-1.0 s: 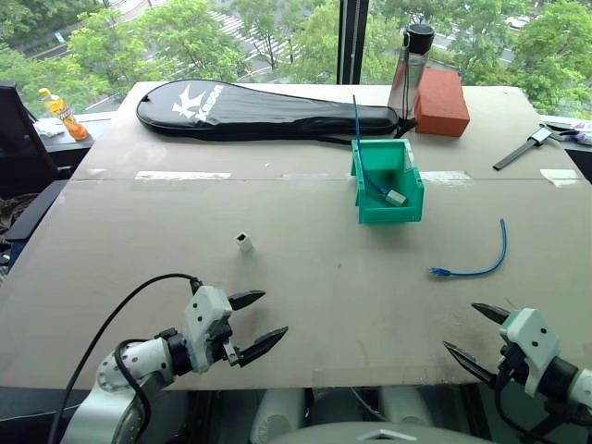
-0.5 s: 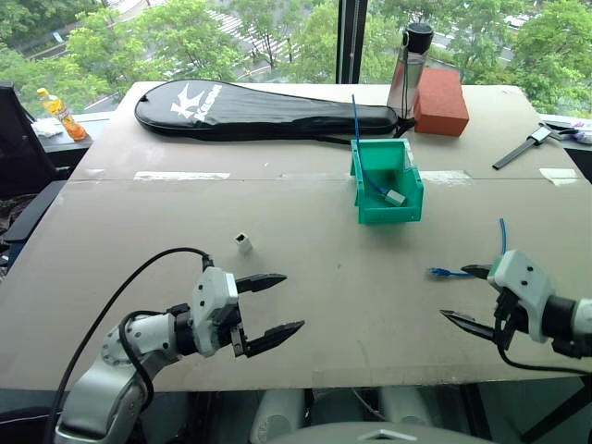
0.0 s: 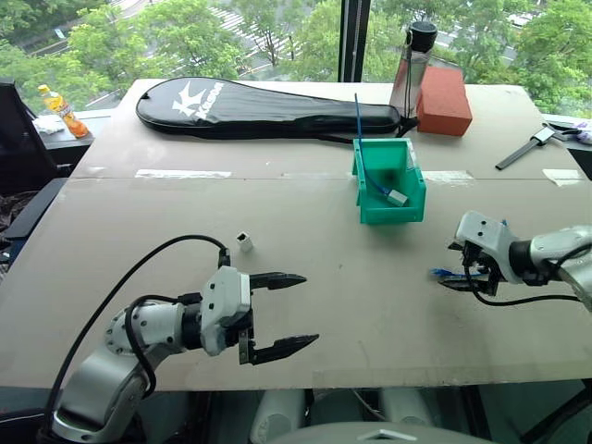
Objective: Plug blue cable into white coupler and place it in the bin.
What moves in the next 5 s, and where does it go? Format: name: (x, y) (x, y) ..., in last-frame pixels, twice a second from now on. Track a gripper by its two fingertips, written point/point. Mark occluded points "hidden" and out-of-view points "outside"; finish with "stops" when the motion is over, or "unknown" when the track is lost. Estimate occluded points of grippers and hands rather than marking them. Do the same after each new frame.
blue cable: (479, 264) (482, 265) (394, 248) (394, 246) (395, 245) (403, 237) (417, 224) (431, 210) (432, 211) (436, 206) (431, 198)
left gripper: (307, 279)/(319, 336) (308, 273)/(323, 327) (284, 267)/(303, 315) (313, 257)/(329, 301) (341, 247)/(354, 287) (354, 240)/(364, 271) (364, 235)/(371, 254) (376, 224)/(380, 234) (376, 224)/(380, 235) (376, 223)/(382, 237) (274, 218)/(294, 235)
right gripper: (448, 247)/(438, 281) (435, 264)/(434, 273) (357, 260)/(356, 265) (402, 256)/(389, 279) (446, 252)/(422, 292) (453, 251)/(426, 286) (436, 247)/(409, 268) (407, 231)/(384, 234) (385, 221)/(378, 226) (383, 219)/(380, 223) (379, 213)/(376, 218)

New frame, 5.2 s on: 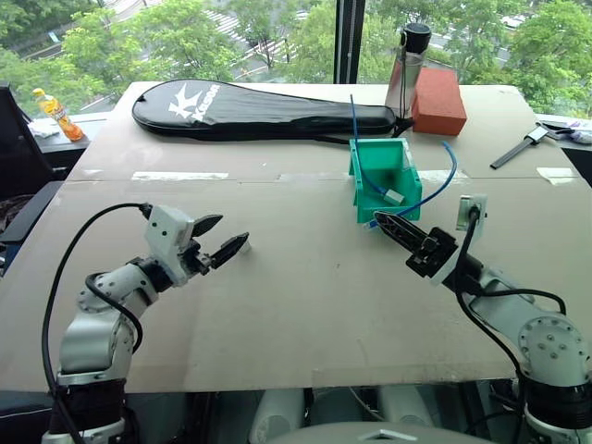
blue cable: (427, 194) (425, 188) (422, 180) (401, 171) (356, 172) (333, 187) (327, 195) (320, 204) (333, 182) (354, 152) (359, 144)
white coupler: (243, 242) (268, 243) (298, 244) (332, 248) (354, 253) (353, 254) (352, 255) (351, 256) (367, 235) (387, 205) (391, 202)
left gripper: (223, 216)/(249, 233) (252, 227)/(271, 242) (293, 236)/(303, 248) (332, 245)/(336, 255) (355, 250)/(358, 261) (353, 250)/(356, 261) (352, 251)/(355, 262) (351, 251)/(354, 263) (370, 226)/(373, 235) (394, 187)/(397, 195) (410, 168)/(413, 176)
right gripper: (376, 211)/(374, 216) (376, 215)/(372, 220) (377, 220)/(373, 226) (372, 222)/(369, 229) (359, 226)/(357, 235) (348, 236)/(348, 246) (347, 233)/(347, 248) (346, 229)/(345, 251) (402, 211)/(389, 245) (482, 215)/(452, 242) (514, 216)/(477, 241)

